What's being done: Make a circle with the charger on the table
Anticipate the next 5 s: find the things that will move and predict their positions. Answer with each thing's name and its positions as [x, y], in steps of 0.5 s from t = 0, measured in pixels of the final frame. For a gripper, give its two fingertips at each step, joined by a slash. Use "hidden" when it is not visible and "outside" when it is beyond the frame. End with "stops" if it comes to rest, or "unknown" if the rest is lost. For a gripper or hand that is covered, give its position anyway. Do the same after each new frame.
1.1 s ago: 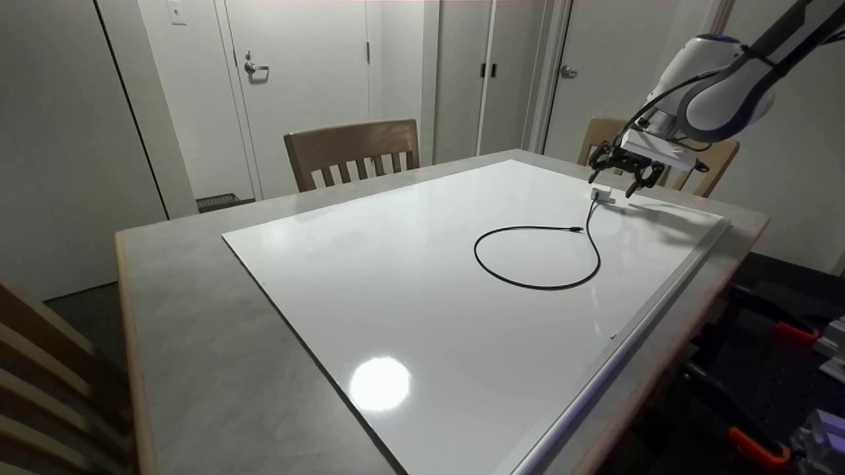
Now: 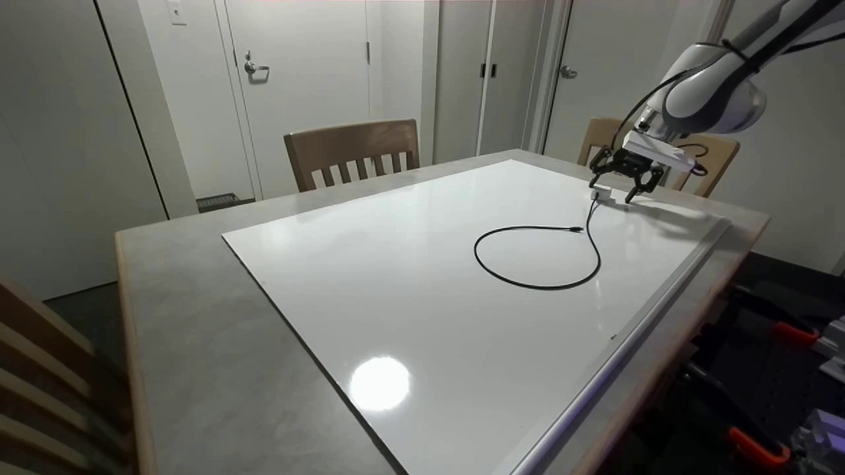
white charger with black cable: [549, 244] [551, 243] [552, 243] [549, 241] [547, 240] [546, 240] [543, 237] stops
gripper: [625, 200]/[592, 186] [618, 198]/[598, 189] [612, 195]/[594, 189] [595, 190]/[578, 185] [583, 186]/[566, 181] [583, 186]/[566, 182] [570, 178]/[554, 174] [530, 171]/[516, 168] [524, 172]/[511, 169] [505, 172]/[493, 171] [499, 182]/[494, 182]

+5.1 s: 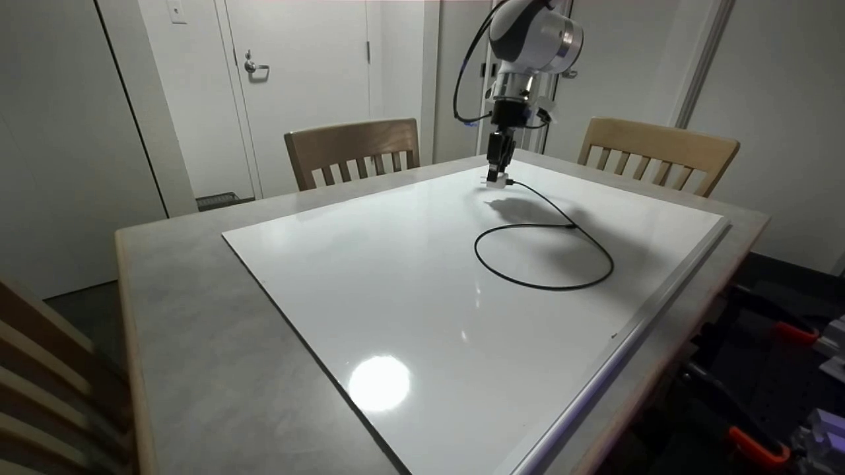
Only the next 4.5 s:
white charger with black cable: [537, 239] [537, 239] [532, 237] [531, 238] [529, 238] [528, 239] [527, 242] [523, 245] stops
gripper: [498, 183]/[493, 183] [498, 183]/[493, 183] [480, 182]/[480, 183] [465, 184]/[471, 186] [463, 189]/[472, 192] [461, 191]/[471, 194] [450, 203]/[465, 203] [440, 215]/[460, 213] [434, 220]/[454, 219] [427, 209]/[457, 207]

